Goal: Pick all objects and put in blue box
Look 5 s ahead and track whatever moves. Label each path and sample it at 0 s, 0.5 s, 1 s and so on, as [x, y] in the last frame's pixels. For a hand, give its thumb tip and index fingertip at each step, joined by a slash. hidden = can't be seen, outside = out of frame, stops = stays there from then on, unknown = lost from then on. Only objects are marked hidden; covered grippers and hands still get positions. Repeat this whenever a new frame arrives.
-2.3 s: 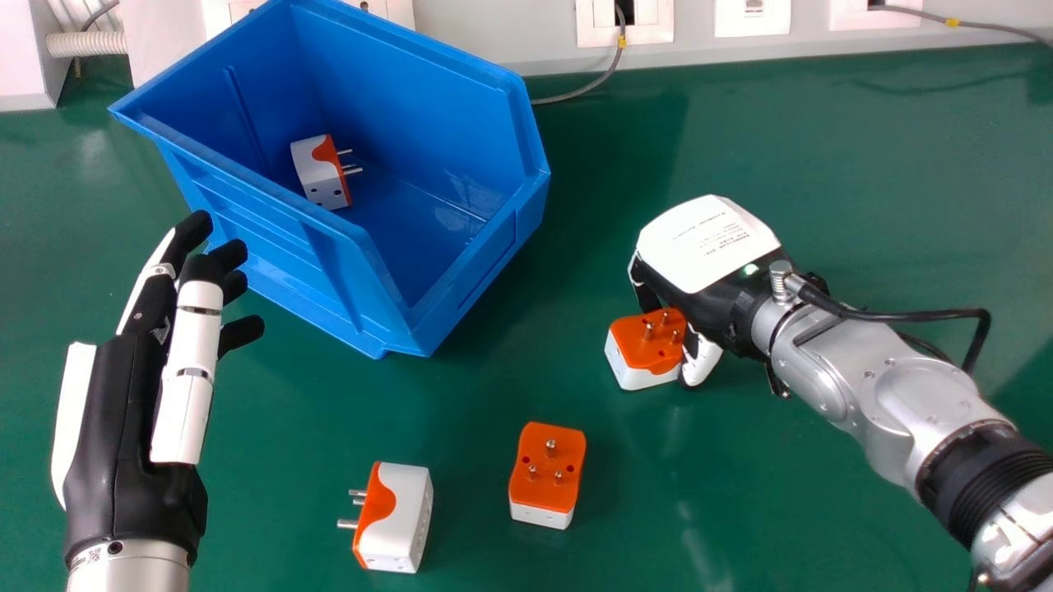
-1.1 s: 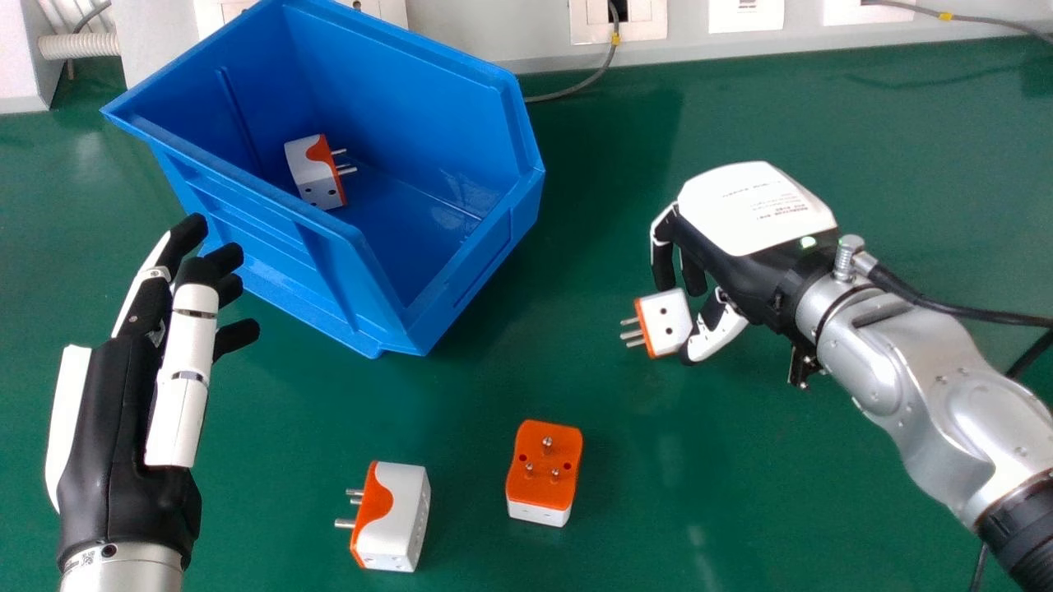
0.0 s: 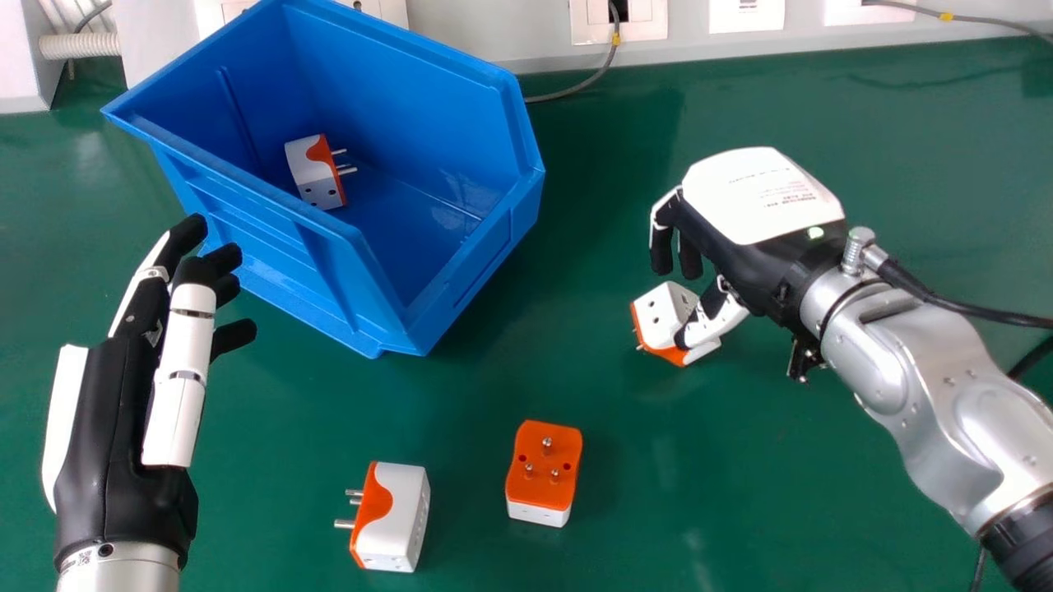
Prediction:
right robot hand: [678, 344]/[661, 270] [680, 348]/[652, 242] [683, 352]/[642, 214] [686, 368]/[641, 194] [686, 403]/[637, 233] [681, 417]/[629, 267] [674, 414]/[618, 273] [667, 413]/[611, 282] [663, 410]/[608, 296] [657, 404]/[615, 316] [657, 387]/[625, 315]

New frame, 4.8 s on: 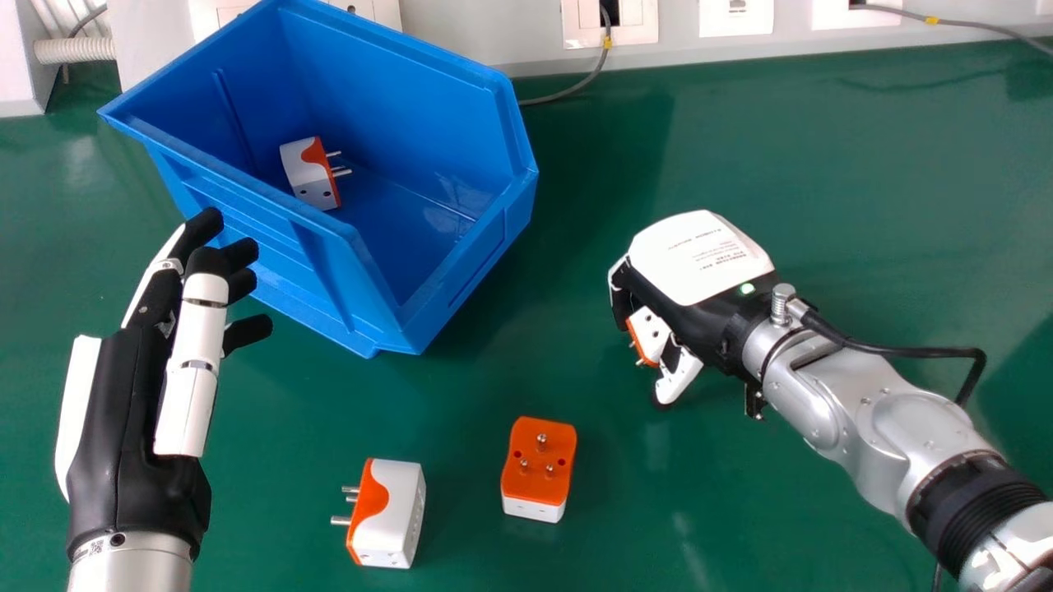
white and orange plug adapter: [663, 329] [666, 307] [658, 286] [643, 265] [598, 247] [547, 200] [578, 285] [665, 464] [671, 479] stops
left robot hand: [209, 252]/[214, 215] [209, 252]/[214, 214] [210, 251]/[215, 214] [212, 250]/[216, 214] [218, 251]/[221, 215] [229, 250]/[230, 216] [240, 253]/[241, 220] [245, 258]/[248, 227] [235, 261]/[239, 230] [194, 273]/[196, 240] [192, 293]/[186, 255]
right robot hand: [658, 401]/[622, 324] [655, 367]/[630, 301] [644, 347]/[619, 278] [627, 328]/[601, 256] [586, 316]/[554, 239] [534, 271]/[493, 191] [472, 224]/[425, 142] [430, 190]/[380, 107] [434, 173]/[395, 90] [484, 178]/[469, 85] [556, 219]/[555, 92]

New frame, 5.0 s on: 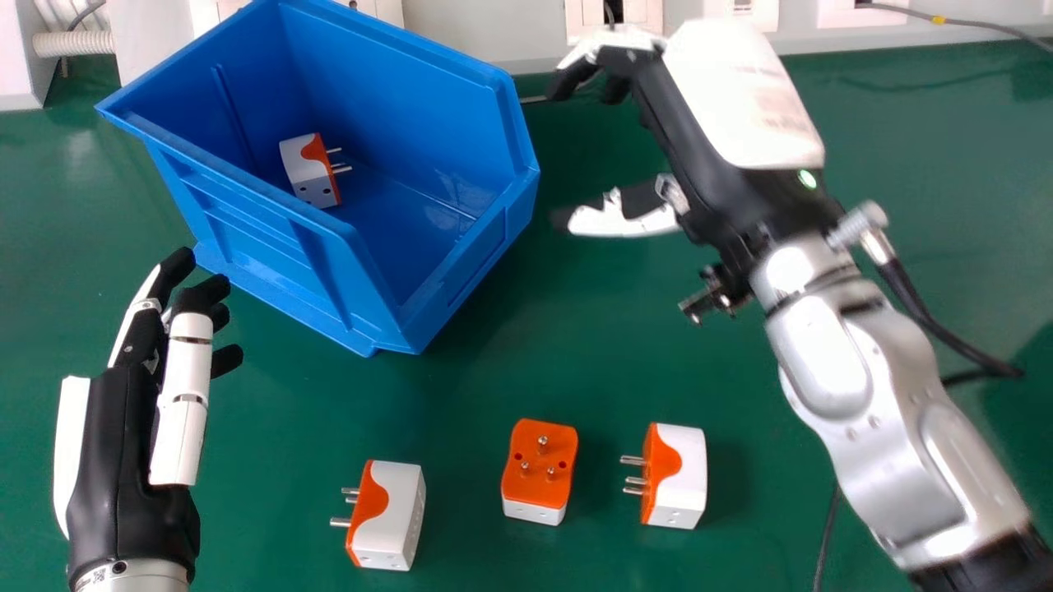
left robot hand: [192, 293]/[186, 255] [194, 305]/[189, 265] [195, 317]/[192, 275] [194, 325]/[193, 280] [188, 323]/[188, 279] [189, 320]/[189, 276] [188, 315]/[190, 271] [186, 311]/[188, 268] [184, 306]/[188, 264] [184, 298]/[189, 259] [188, 296]/[192, 257]
right robot hand: [556, 219]/[555, 92] [592, 283]/[627, 126] [628, 347]/[699, 159] [659, 419]/[749, 206] [655, 504]/[705, 288] [645, 542]/[672, 346] [645, 554]/[658, 376] [647, 565]/[653, 393] [654, 568]/[653, 404] [666, 563]/[659, 411] [668, 548]/[656, 405]

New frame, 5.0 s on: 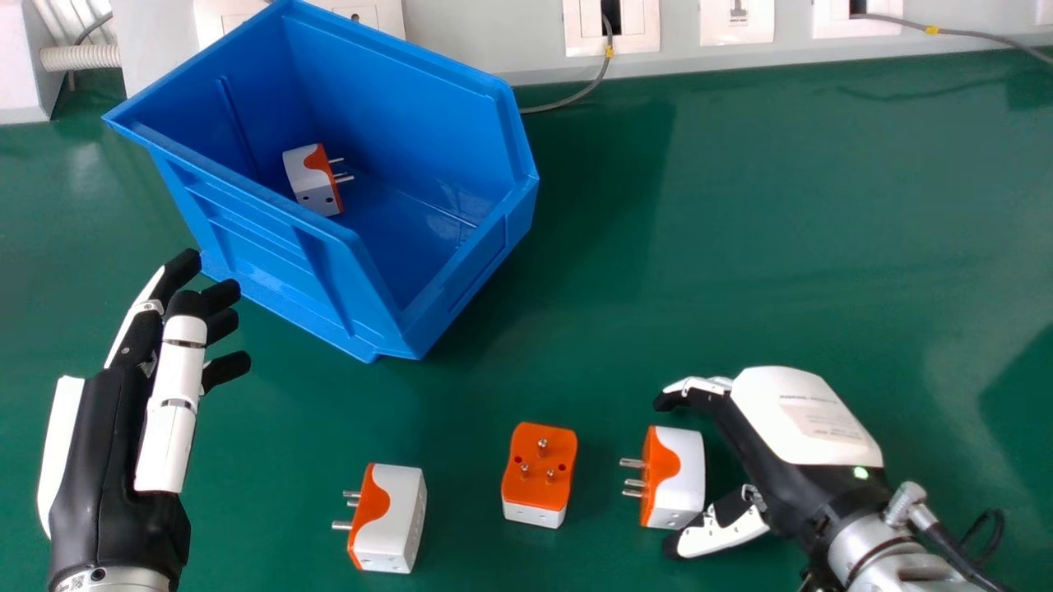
white and orange plug adapter: [671, 479] [668, 475] [665, 474] [666, 474] [676, 457] [686, 411] [681, 352] [621, 293] [561, 234] [490, 181] [403, 135]
right robot hand: [668, 548]/[656, 405] [665, 544]/[655, 408] [663, 544]/[650, 409] [664, 539]/[656, 425] [671, 520]/[671, 407] [675, 474]/[684, 360] [663, 418]/[684, 299] [605, 360]/[623, 239] [547, 303]/[562, 179] [482, 249]/[487, 124] [409, 200]/[394, 76]

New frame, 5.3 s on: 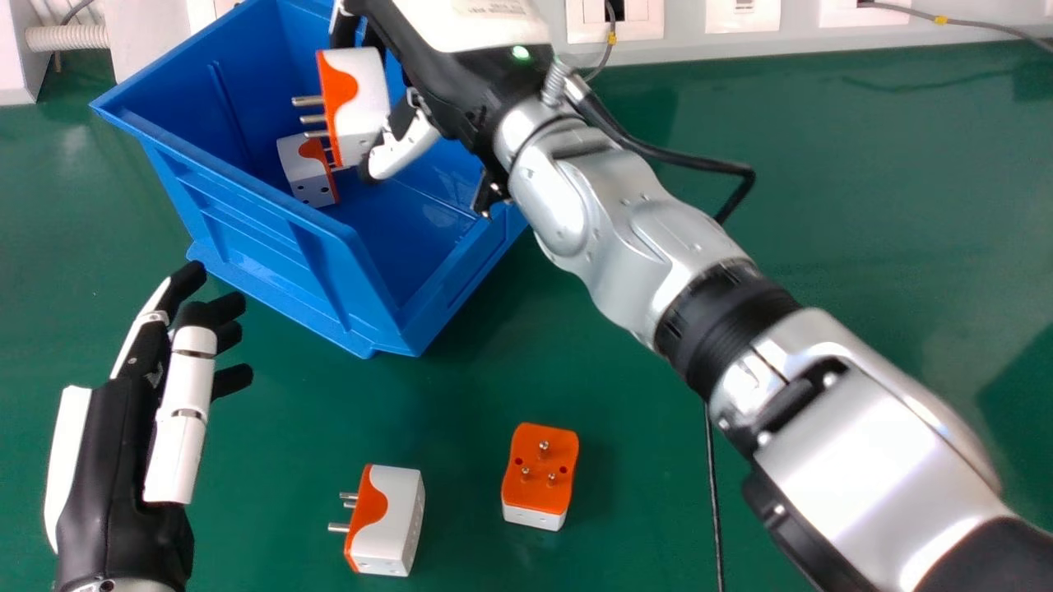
white and orange plug adapter: [350, 107] [349, 109] [354, 113] [380, 125] [429, 214] [416, 220] stops
left robot hand: [196, 306]/[197, 268] [216, 319]/[216, 275] [219, 321]/[217, 273] [224, 316]/[219, 268] [234, 317]/[225, 270] [237, 316]/[227, 271] [235, 311]/[229, 273] [226, 307]/[224, 272] [211, 317]/[212, 276] stops
right robot hand: [365, 171]/[337, 48] [373, 174]/[336, 51] [377, 179]/[341, 54] [405, 187]/[369, 67] [406, 192]/[364, 5] [408, 187]/[370, 0] [433, 195]/[445, 0] [490, 281]/[544, 45] [555, 454]/[617, 207] [556, 520]/[607, 306] [536, 557]/[581, 352]

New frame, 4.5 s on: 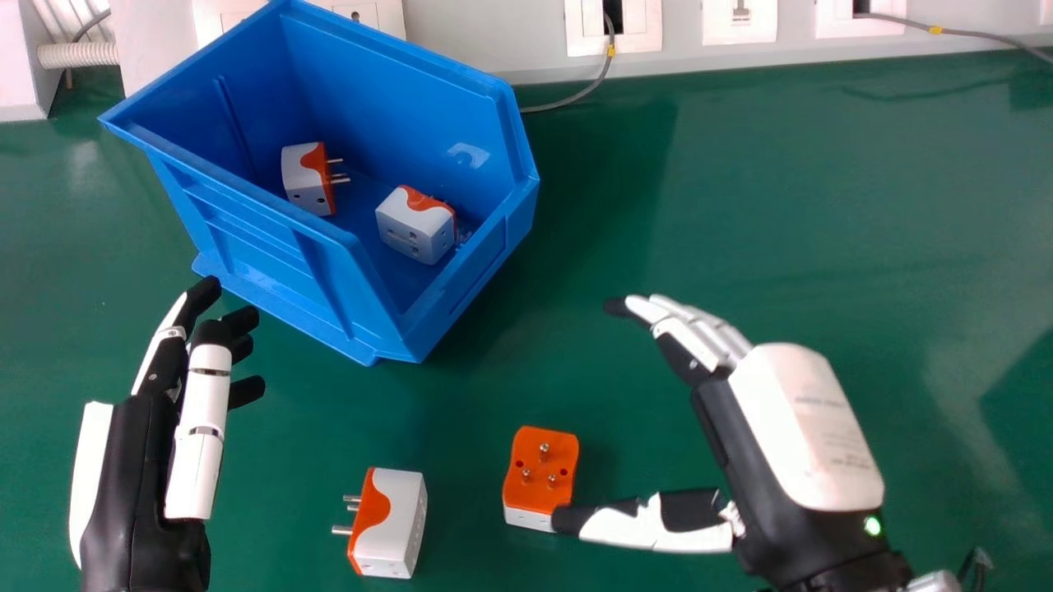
left robot hand: [212, 324]/[212, 285] [212, 324]/[214, 285] [212, 321]/[212, 280] [213, 316]/[211, 275] [214, 309]/[212, 268] [216, 301]/[214, 263] [217, 298]/[216, 260] [219, 295]/[218, 259] [221, 289]/[219, 255] [223, 283]/[222, 249] [224, 278]/[224, 246]
right robot hand: [556, 520]/[607, 306] [536, 557]/[581, 352] [530, 560]/[560, 372] [533, 559]/[546, 391] [548, 556]/[541, 406] [550, 548]/[545, 403] [546, 546]/[533, 396] [542, 546]/[529, 400] [541, 547]/[526, 411] [544, 548]/[521, 425] [547, 548]/[510, 431]

